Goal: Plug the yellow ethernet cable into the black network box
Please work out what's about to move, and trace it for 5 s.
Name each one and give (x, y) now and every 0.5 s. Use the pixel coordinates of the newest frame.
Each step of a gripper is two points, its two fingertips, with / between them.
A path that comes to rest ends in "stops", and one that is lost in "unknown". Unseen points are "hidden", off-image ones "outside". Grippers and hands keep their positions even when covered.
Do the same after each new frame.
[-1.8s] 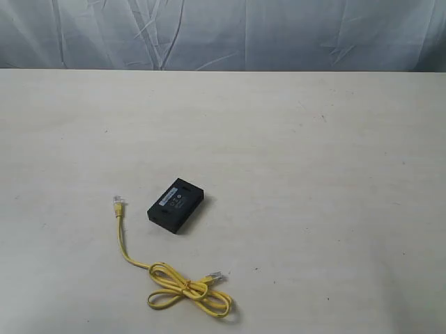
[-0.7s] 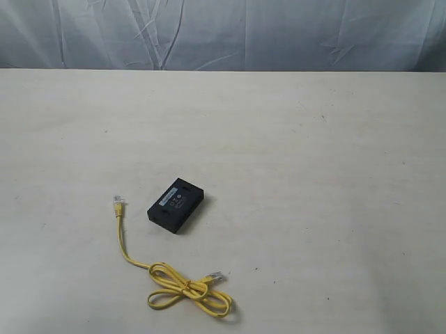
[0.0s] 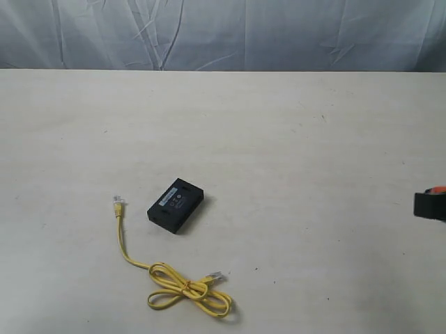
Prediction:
yellow ethernet cable: (177, 278) (177, 278) (177, 278) (177, 278) (177, 278) (193, 271) (236, 224) (304, 221) (312, 223) (311, 222) (300, 232)
robot's left gripper: outside outside outside outside outside outside outside outside outside outside (135, 150)/(135, 150)
robot's right gripper: (432, 197)/(432, 197) (290, 225)/(290, 225) (136, 233)/(136, 233) (109, 219)/(109, 219) (103, 222)/(128, 212) (122, 225)/(124, 224) (155, 181)/(157, 180) (234, 211)/(235, 210) (237, 216)/(238, 215) (236, 215)/(237, 214) (224, 241)/(225, 239)

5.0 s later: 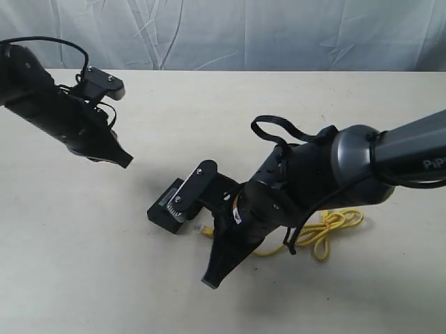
yellow ethernet cable: (300, 232) (293, 232) stops
robot's left gripper: (135, 150)/(135, 150) (170, 176)/(170, 176) (173, 193)/(173, 193) (174, 197)/(174, 198) (174, 199)/(174, 199) (169, 195)/(170, 195) (10, 72)/(10, 72) outside stops
robot's right gripper: (224, 241)/(225, 239) (213, 234)/(213, 232) (209, 232)/(210, 231) (214, 236)/(215, 234) (213, 234)/(214, 232) (202, 242)/(218, 220) (328, 170)/(328, 170) (416, 157)/(416, 157) outside outside outside

